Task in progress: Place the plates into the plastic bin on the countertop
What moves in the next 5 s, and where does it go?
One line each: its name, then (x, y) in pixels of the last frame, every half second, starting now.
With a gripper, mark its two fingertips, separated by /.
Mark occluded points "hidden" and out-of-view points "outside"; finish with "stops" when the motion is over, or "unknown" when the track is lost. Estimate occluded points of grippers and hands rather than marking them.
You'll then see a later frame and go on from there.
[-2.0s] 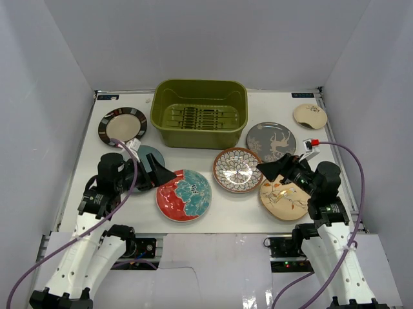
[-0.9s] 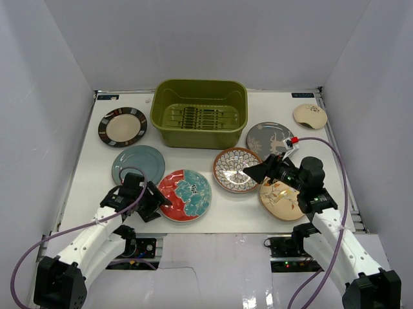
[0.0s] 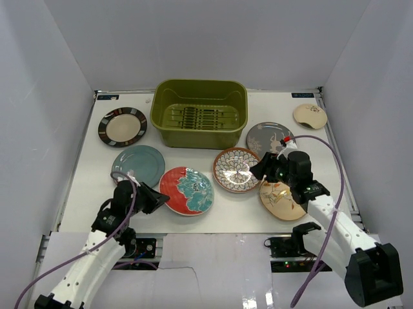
red and teal flower plate: (187, 191) (185, 180) (196, 134) (204, 103) (206, 110) (206, 113) stops
petal-patterned plate with brown rim: (238, 170) (238, 170) (238, 170) (234, 171) (231, 178) (233, 159) (232, 136) (217, 99) (198, 98) (199, 109) (204, 113)
robot's left gripper: (167, 198)/(168, 197) (163, 186)/(164, 185) (174, 140)/(175, 139) (187, 107)/(188, 106) (190, 114)/(191, 113) (184, 121)/(195, 115) (176, 91)/(193, 84) (136, 109)/(156, 100) (118, 144)/(138, 132) (122, 155)/(141, 143) (109, 154)/(124, 138)
robot's right gripper: (250, 169)/(261, 170) (260, 163)/(273, 165) (252, 167)/(261, 168) (250, 172)/(254, 173) (251, 175)/(251, 175) (255, 163)/(255, 163) (259, 134)/(259, 134) (237, 93)/(237, 94) (217, 96)/(218, 96) (216, 106)/(217, 106) (211, 111)/(227, 112)

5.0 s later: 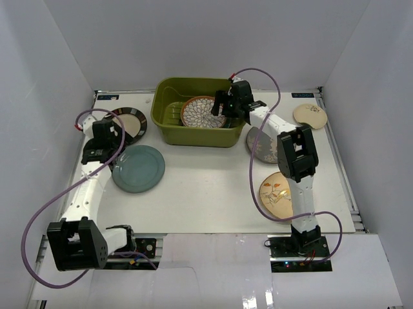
cream plate with dark striped rim: (123, 127) (123, 127) (123, 127) (123, 127) (123, 126) (122, 125) (118, 112) (134, 106) (150, 86) (184, 76) (200, 99)
plain teal plate: (138, 169) (138, 169) (138, 169) (138, 169) (138, 169) (138, 169) (135, 168) (150, 175) (168, 180) (210, 158) (225, 137)
robot's left gripper: (110, 153)/(126, 138) (103, 156)/(112, 139) (110, 155)/(115, 141) (111, 144)/(112, 138) (110, 137)/(110, 136) (110, 141)/(110, 141) (104, 127)/(104, 127) (118, 122)/(119, 121) (129, 100)/(129, 100) (163, 82)/(163, 82) (183, 104)/(184, 103)
robot's right gripper: (211, 112)/(227, 113) (205, 94)/(222, 92) (190, 166)/(200, 164) (174, 178)/(185, 181) (158, 170)/(167, 176) (153, 168)/(159, 174) (153, 171)/(154, 171) (170, 180)/(170, 180) (189, 181)/(189, 182) (234, 163)/(234, 163) (250, 142)/(250, 142)

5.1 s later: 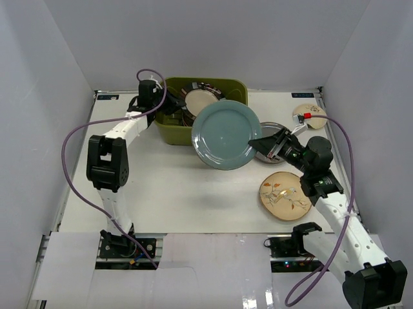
cream plate with dark striped rim: (202, 102) (208, 109) (208, 110) (208, 112) (202, 112) (206, 115) stops
plain teal plate: (226, 135) (228, 115) (230, 113) (231, 112) (231, 106) (229, 102) (213, 96) (203, 102) (199, 100) (203, 109) (205, 113)
robot's left gripper: (185, 104)/(185, 103) (193, 107)/(194, 107) (193, 107)/(194, 107) (186, 113)/(197, 105) (174, 103)/(190, 94) (166, 96)/(183, 89) (163, 124)/(179, 128) (161, 154)/(177, 157) (161, 154)/(178, 158) (166, 158)/(182, 160) (196, 174)/(212, 173)
robot's right gripper: (249, 141)/(250, 141) (251, 123)/(252, 123) (252, 120)/(252, 120) (253, 120)/(253, 120) (253, 114)/(253, 114) (248, 108)/(249, 108) (232, 99)/(232, 99) (219, 102)/(219, 102) (216, 101)/(217, 101) (214, 111)/(228, 113) (231, 95)/(249, 98)

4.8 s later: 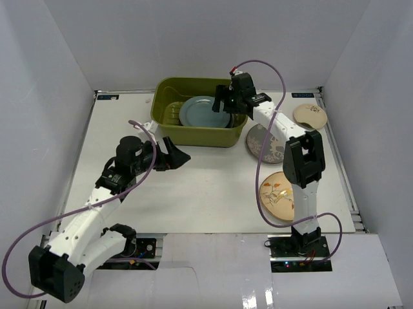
tan bird plate: (286, 196) (286, 196) (286, 196) (281, 199) (263, 185) (236, 158) (217, 103) (203, 103) (200, 108) (203, 111) (205, 112)
grey reindeer plate: (271, 142) (271, 142) (271, 142) (271, 142) (270, 142) (268, 140) (269, 145) (278, 127) (268, 112) (247, 110) (228, 109)
robot's left gripper: (175, 158)/(190, 157) (226, 194)/(242, 196) (255, 187)/(267, 189) (267, 188)/(267, 188) (228, 197)/(228, 197) (201, 178)/(201, 178) (192, 100)/(192, 100) (179, 97)/(179, 97) (182, 110)/(182, 110) (176, 117)/(187, 112) (167, 105)/(184, 98)
robot's right gripper: (214, 108)/(231, 109) (289, 120)/(295, 124) (301, 142)/(305, 149) (298, 143)/(304, 153) (287, 151)/(294, 163) (281, 148)/(283, 153) (284, 159)/(284, 159) (298, 145)/(298, 145) (296, 122)/(296, 122) (269, 118)/(269, 118) (251, 113)/(251, 113)

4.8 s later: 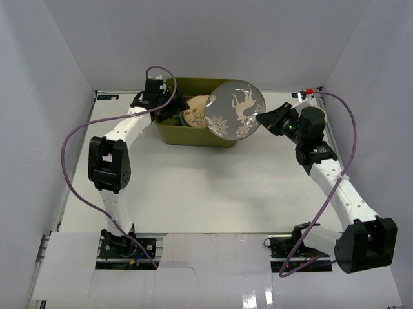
grey reindeer plate: (235, 110) (218, 107) (201, 104) (195, 102) (201, 106) (207, 109) stops
small cream plate: (310, 117) (310, 117) (310, 117) (310, 117) (310, 117) (310, 116) (308, 115) (302, 112) (289, 98) (217, 86) (205, 108)
robot's left gripper: (172, 115)/(188, 107) (161, 93)/(180, 87) (146, 103)/(166, 97) (146, 130)/(166, 130) (159, 160)/(175, 167) (159, 168)/(176, 175) (161, 169)/(177, 177) (163, 169)/(179, 176) (157, 166)/(175, 172) (150, 163)/(168, 168) (148, 162)/(166, 166)
robot's right gripper: (257, 116)/(257, 116) (242, 115)/(242, 115) (224, 107)/(224, 107) (213, 101)/(213, 101) (215, 101)/(230, 108) (287, 103)/(295, 109) (311, 126)/(317, 136) (311, 124)/(312, 124) (301, 101)/(301, 101) (234, 89)/(234, 89) (212, 102)/(227, 109)

